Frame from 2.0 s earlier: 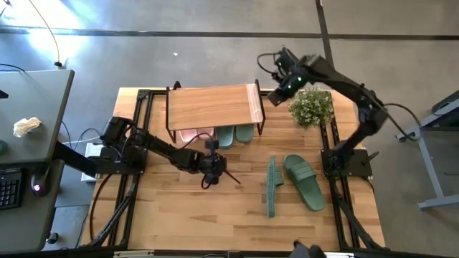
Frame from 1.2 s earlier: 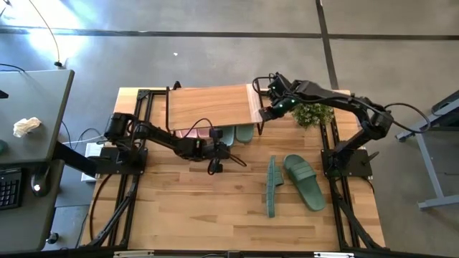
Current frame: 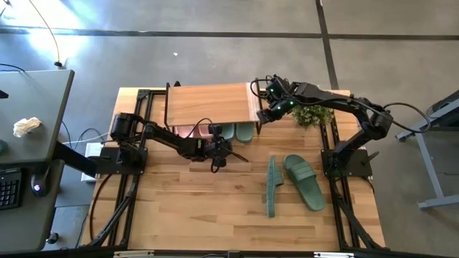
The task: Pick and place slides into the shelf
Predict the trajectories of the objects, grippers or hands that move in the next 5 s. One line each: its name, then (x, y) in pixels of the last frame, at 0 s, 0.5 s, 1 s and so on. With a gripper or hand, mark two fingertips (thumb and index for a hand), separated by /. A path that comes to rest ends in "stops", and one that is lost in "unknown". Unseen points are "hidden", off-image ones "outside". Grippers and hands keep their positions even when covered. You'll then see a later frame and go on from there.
robot's left gripper: (227, 139)/(227, 139) (229, 146)/(229, 146) (230, 155)/(230, 155) (245, 153)/(245, 153) (248, 148)/(248, 148) (246, 141)/(246, 141) (247, 145)/(247, 145) (247, 145)/(247, 145) (246, 142)/(246, 142) (247, 138)/(247, 138) (247, 136)/(247, 136)

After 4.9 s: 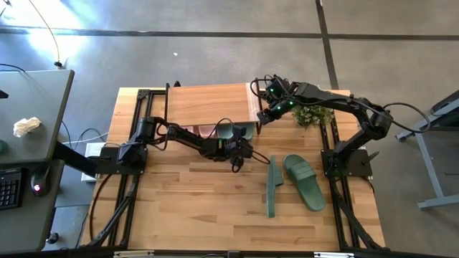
robot's left gripper: (246, 136)/(246, 136) (250, 142)/(250, 142) (220, 157)/(220, 157) (194, 161)/(194, 161) (186, 155)/(186, 155) (188, 149)/(188, 149) (188, 148)/(188, 148) (190, 152)/(190, 152) (190, 147)/(190, 147) (189, 142)/(189, 142) (196, 149)/(196, 149)

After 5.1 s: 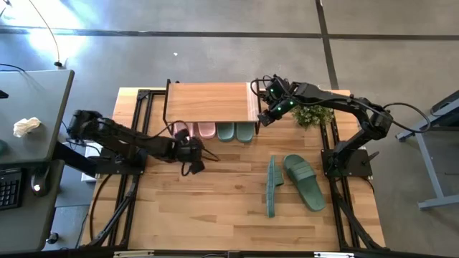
human hand: outside outside outside outside (280, 242)/(295, 238) (276, 252)/(292, 249) (278, 253)/(293, 252) outside outside outside outside
robot's left gripper: (200, 149)/(200, 149) (180, 113)/(180, 113) (154, 96)/(154, 96) (158, 91)/(158, 91) (162, 94)/(162, 94) (162, 94)/(162, 94) (163, 94)/(163, 94) (165, 94)/(165, 94) (188, 110)/(188, 110) (202, 132)/(202, 132) (213, 151)/(213, 151)
robot's right gripper: (262, 122)/(262, 122) (264, 123)/(264, 123) (267, 104)/(267, 104) (264, 75)/(264, 75) (256, 76)/(256, 76) (256, 85)/(256, 85) (258, 87)/(258, 87) (265, 82)/(265, 82) (279, 86)/(279, 86) (295, 104)/(295, 104) (293, 147)/(293, 147)

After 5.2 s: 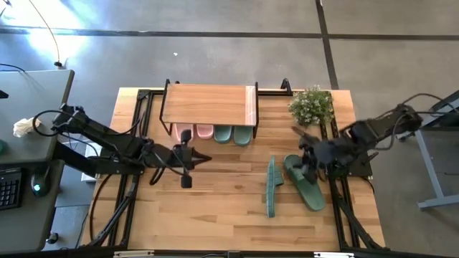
green slide sandal: (273, 185) (273, 185) (273, 185) (273, 185) (272, 185) (271, 183) (270, 181) (255, 164) (244, 116) (232, 99) (222, 96)
robot's left gripper: (212, 159)/(212, 159) (210, 185)/(210, 185) (212, 193)/(212, 193) (208, 199)/(208, 199) (207, 197)/(207, 197) (207, 195)/(207, 195) (207, 194)/(207, 194) (200, 202)/(200, 202) (197, 206)/(197, 206) (201, 198)/(201, 198) (201, 197)/(201, 197)
robot's right gripper: (293, 167)/(293, 167) (297, 197)/(297, 197) (288, 197)/(288, 197) (284, 194)/(287, 191) (281, 189)/(288, 180) (276, 178)/(283, 171) (276, 172)/(276, 171) (261, 162)/(261, 162) (250, 104)/(250, 104) (243, 81)/(243, 81) (222, 85)/(222, 85)

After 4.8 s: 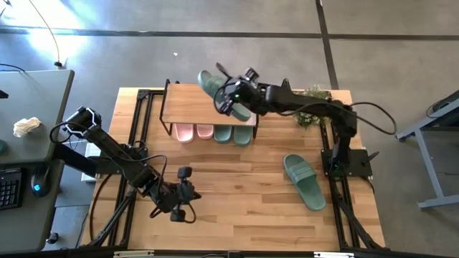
green slide sandal: (224, 95) (218, 98) (221, 102) (222, 106) (222, 110) (221, 110) (221, 110) (221, 110) (221, 110) stops
robot's left gripper: (201, 198)/(201, 198) (200, 196)/(200, 196) (203, 188)/(203, 188) (203, 188)/(203, 188) (203, 188)/(203, 188) (208, 172)/(208, 174) (213, 125)/(218, 135) (214, 111)/(217, 120) (214, 109)/(216, 117) (211, 102)/(213, 109) (209, 98)/(210, 104)
robot's right gripper: (229, 85)/(229, 85) (220, 86)/(220, 86) (224, 90)/(224, 90) (222, 98)/(222, 98) (220, 102)/(221, 97) (220, 103)/(221, 95) (236, 101)/(238, 92) (255, 107)/(257, 98) (265, 109)/(269, 100) stops

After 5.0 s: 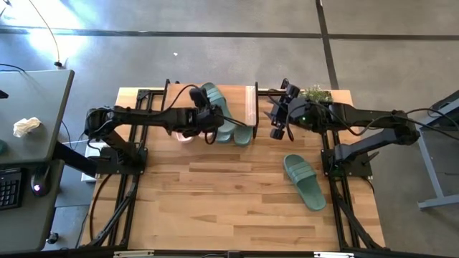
robot's left gripper: (209, 98)/(210, 104) (211, 97)/(211, 99) (214, 98)/(214, 98) (215, 92)/(216, 98) (214, 94)/(213, 103) (213, 93)/(213, 100) (214, 97)/(214, 98) (216, 99)/(216, 99) (219, 98)/(219, 98) (221, 98)/(221, 98) (217, 97)/(217, 98)

